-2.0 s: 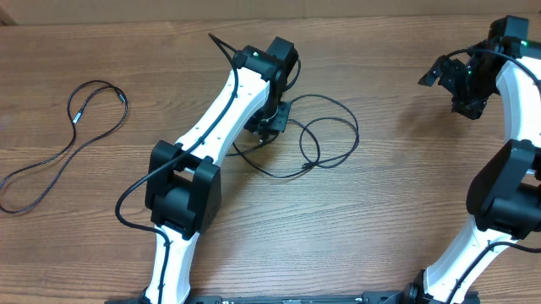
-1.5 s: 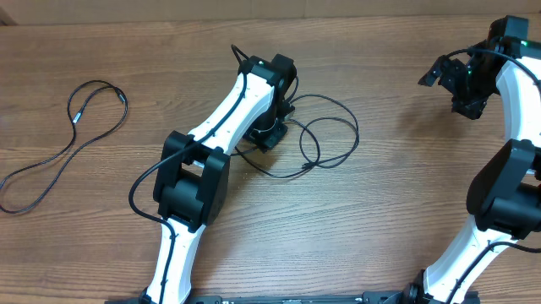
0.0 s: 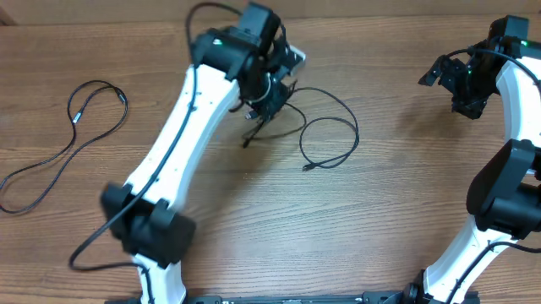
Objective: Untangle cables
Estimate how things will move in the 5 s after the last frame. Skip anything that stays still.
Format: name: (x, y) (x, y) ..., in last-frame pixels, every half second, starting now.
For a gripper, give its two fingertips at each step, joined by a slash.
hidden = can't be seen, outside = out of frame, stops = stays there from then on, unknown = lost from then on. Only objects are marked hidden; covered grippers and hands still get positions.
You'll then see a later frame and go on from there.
long black cable with silver plug: (266, 123) (255, 115) (250, 118) (251, 133) (251, 140) (252, 142) (252, 142) (252, 142) (251, 141) (248, 135) (244, 131)
robot's left gripper: (276, 103)/(276, 103) (270, 46)/(270, 46) (255, 70)/(255, 70) (273, 122)/(273, 122) (271, 149)/(271, 149) (244, 146)/(250, 150) (263, 132)/(273, 137) (277, 122)/(289, 122) (272, 116)/(299, 116) (272, 130)/(294, 129) (286, 136)/(286, 136)

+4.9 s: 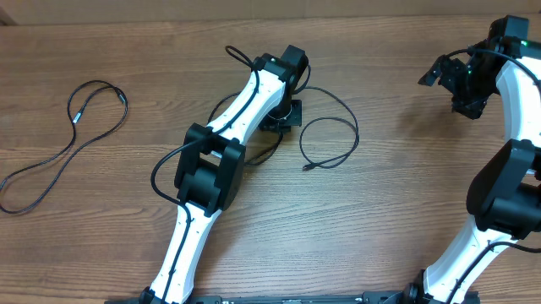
long black cable with silver plug: (247, 133) (235, 121) (179, 98) (66, 79) (39, 122) (57, 139) (51, 149) (55, 154) (64, 162) stops
robot's left gripper: (283, 132)/(284, 132) (292, 122)/(292, 122) (226, 54)/(226, 54) (124, 46)/(125, 45) (69, 82)/(69, 82) (74, 113)/(75, 112) (51, 123)/(51, 123) (50, 122)/(52, 121) (49, 124)/(53, 119) (62, 128)/(65, 124) (78, 144)/(87, 131)

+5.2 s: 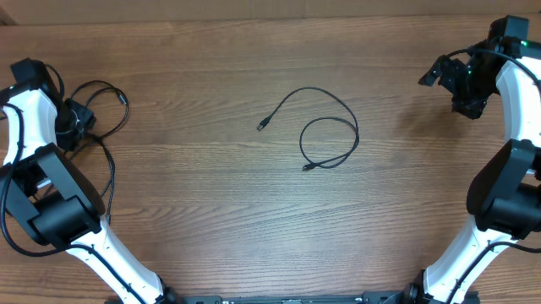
long black cable with silver plug: (64, 162) (64, 162) (65, 161) (66, 159) (66, 159) (66, 159) (64, 157) (59, 153) (52, 148) stops
robot's left gripper: (80, 144)/(90, 130) (88, 147)/(96, 133) (95, 136)/(101, 126) (94, 129)/(100, 117) (85, 131)/(90, 122) (88, 131)/(93, 121) (92, 126)/(92, 126) (65, 102)/(65, 101) (76, 126)/(91, 92) (142, 130)/(162, 107) (220, 109)/(224, 108)

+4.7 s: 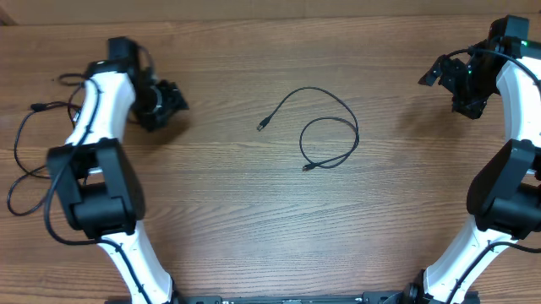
short black USB cable: (316, 128) (316, 128) (316, 128) (317, 131) (320, 134) (322, 135) (325, 136) (297, 136) (276, 136) stops
robot's left gripper: (170, 123)/(189, 108) (250, 107)/(262, 107) (268, 102)/(284, 106) (269, 118)/(278, 120) (273, 148)/(280, 149) (296, 163)/(308, 161) (279, 122)/(296, 124) (218, 131)/(240, 129) (241, 150)/(265, 149) (255, 159)/(277, 161) (271, 152)/(290, 167)
robot's right gripper: (421, 83)/(452, 106) (421, 83)/(452, 106) (421, 83)/(452, 106) (421, 83)/(452, 106) (421, 83)/(452, 106) (419, 82)/(448, 105) (343, 120)/(371, 141) (278, 132)/(308, 147) (334, 115)/(354, 142) (363, 110)/(386, 136) (363, 110)/(387, 136)

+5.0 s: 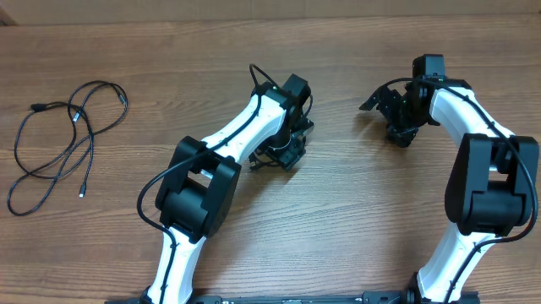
short black USB cable: (276, 136) (276, 136) (275, 138) (270, 135) hidden hidden hidden hidden hidden (76, 137) (83, 137)
robot's left gripper: (271, 152)/(290, 167) (292, 160)/(297, 164) (294, 165)/(295, 165) (283, 140)/(283, 140) (254, 117)/(254, 117) outside outside (20, 25)/(21, 25) outside (23, 81)/(23, 81) (80, 98)/(80, 98)

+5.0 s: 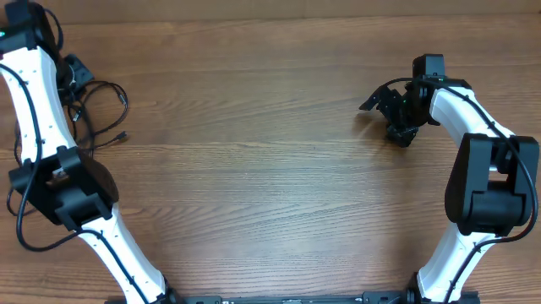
robot's left gripper: (80, 98)/(80, 98) (100, 103)/(116, 92) (117, 116)/(146, 98) (145, 122)/(181, 107) (180, 119)/(218, 111) (193, 117)/(233, 115) (189, 120)/(229, 117) (193, 104)/(232, 101) (195, 95)/(233, 92) (195, 95)/(233, 91) (183, 63)/(228, 60)
robot's right gripper: (363, 110)/(387, 136) (363, 110)/(387, 136) (363, 110)/(387, 136) (363, 110)/(387, 136) (366, 99)/(390, 124) (361, 127)/(398, 130) (362, 130)/(399, 137) stops

